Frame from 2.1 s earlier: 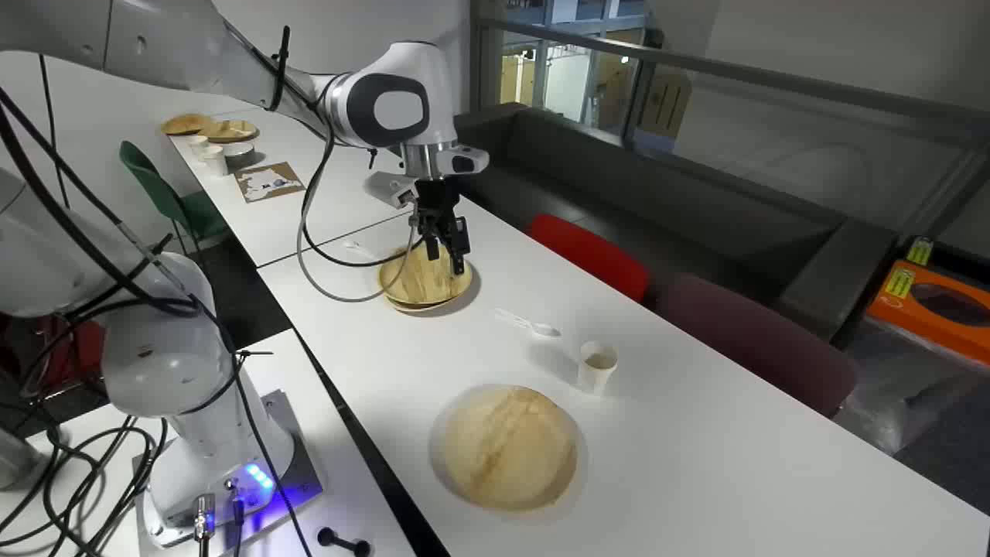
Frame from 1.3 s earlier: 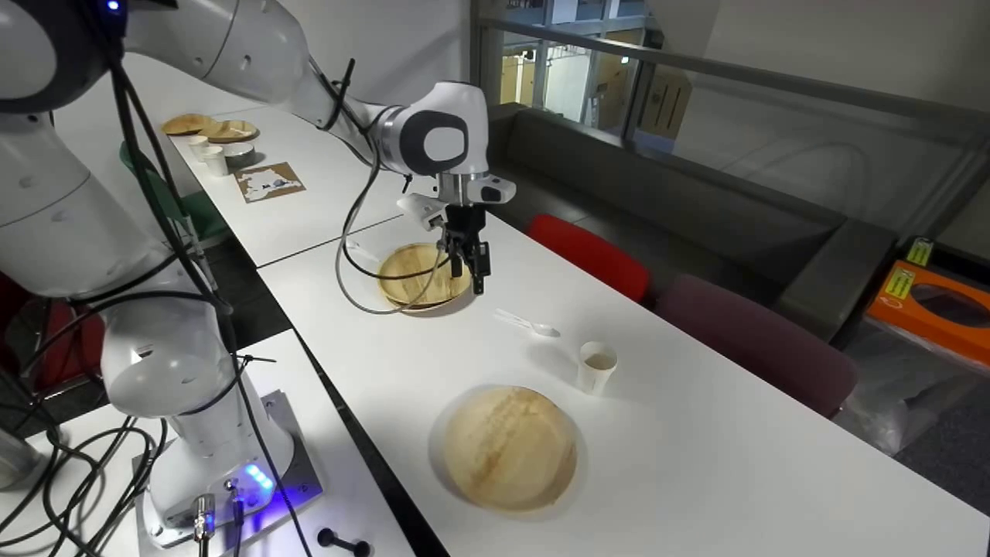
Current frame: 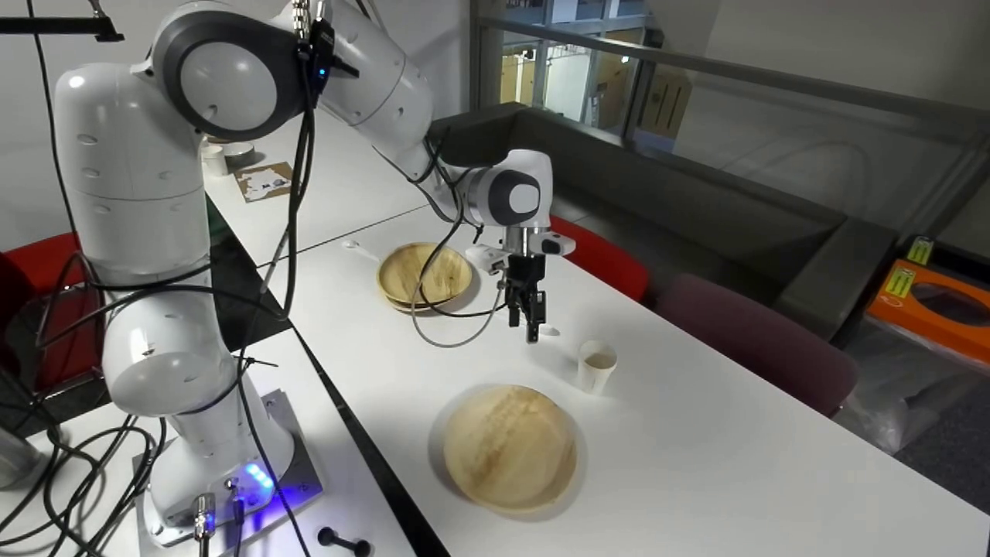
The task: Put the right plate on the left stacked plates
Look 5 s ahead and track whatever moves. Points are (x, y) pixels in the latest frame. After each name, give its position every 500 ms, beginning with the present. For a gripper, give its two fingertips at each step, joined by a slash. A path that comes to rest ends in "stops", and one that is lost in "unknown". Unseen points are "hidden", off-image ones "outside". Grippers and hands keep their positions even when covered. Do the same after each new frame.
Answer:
round wooden plate: (510, 447) (510, 447) (510, 447) (510, 447) (510, 447) (512, 436) (514, 422) (514, 407) (498, 367) (481, 328) (458, 305)
gripper: (533, 343)/(516, 328) (522, 360)/(507, 345) (520, 381)/(508, 366) (528, 388)/(516, 372) (526, 403)/(518, 391) (521, 399)/(520, 396) (512, 382)/(511, 382) (490, 374)/(489, 374) (474, 356)/(474, 356) (456, 291)/(455, 291) (419, 266)/(418, 266)

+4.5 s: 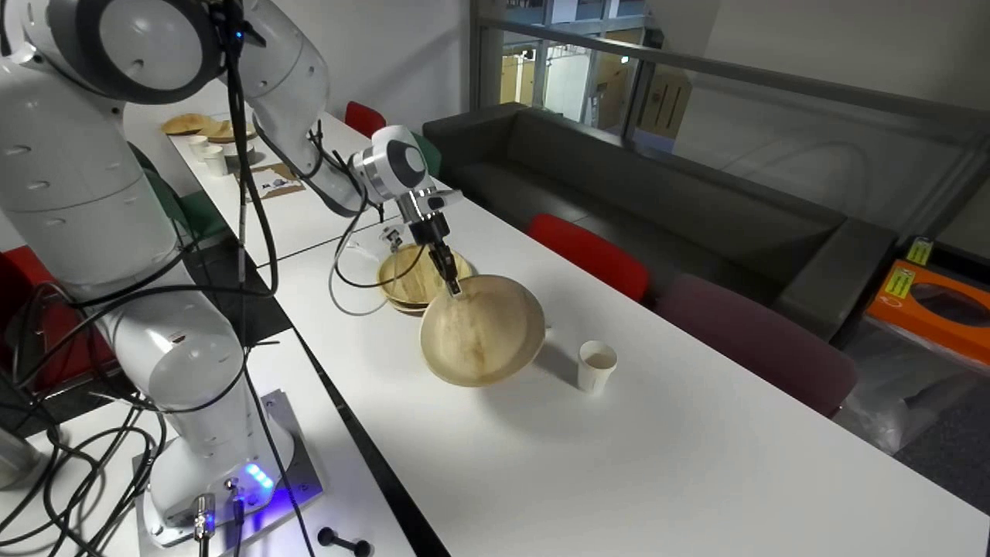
round wooden plate: (483, 330) (459, 306) (436, 283) (433, 275) (432, 269) (426, 257) (423, 255) (422, 260) (422, 265) stops
gripper: (459, 294)/(458, 294) (420, 267)/(419, 267) (403, 257)/(401, 257) (399, 260)/(398, 260) (400, 254)/(398, 254) (392, 239)/(391, 239) (388, 241)/(387, 242) (388, 249)/(386, 250) (387, 254)/(386, 254) stops

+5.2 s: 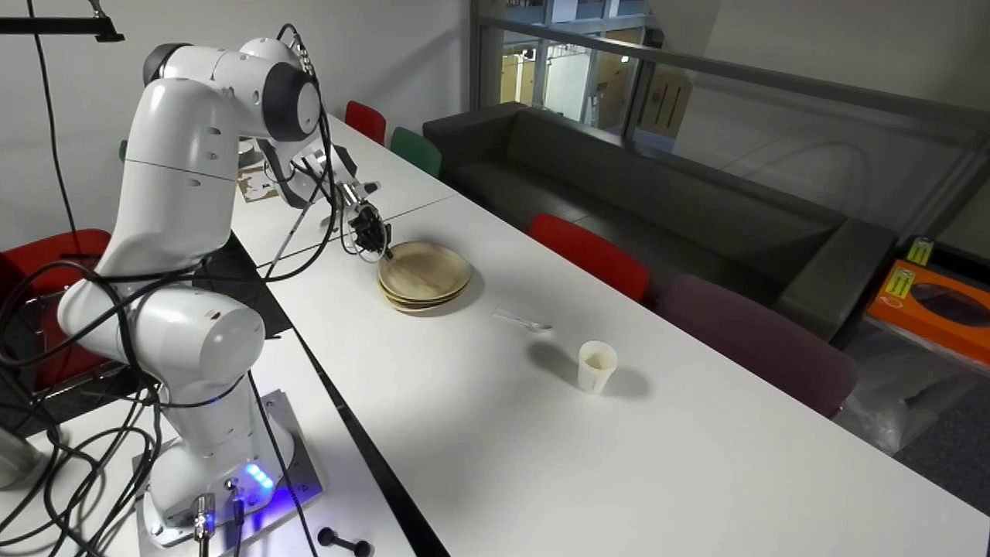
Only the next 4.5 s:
round wooden plate: (425, 271) (423, 271) (418, 271) (412, 270) stops
stack of wooden plates: (425, 278) (424, 278) (419, 278) (414, 277) (408, 276) stops
gripper: (391, 260)/(390, 260) (389, 261)/(387, 261) (392, 259)/(383, 263) (389, 248)/(369, 257) (389, 246)/(367, 257) (379, 253)/(355, 260) (364, 235)/(339, 239) (344, 203)/(321, 206) (348, 180)/(329, 182) (398, 183)/(381, 175)

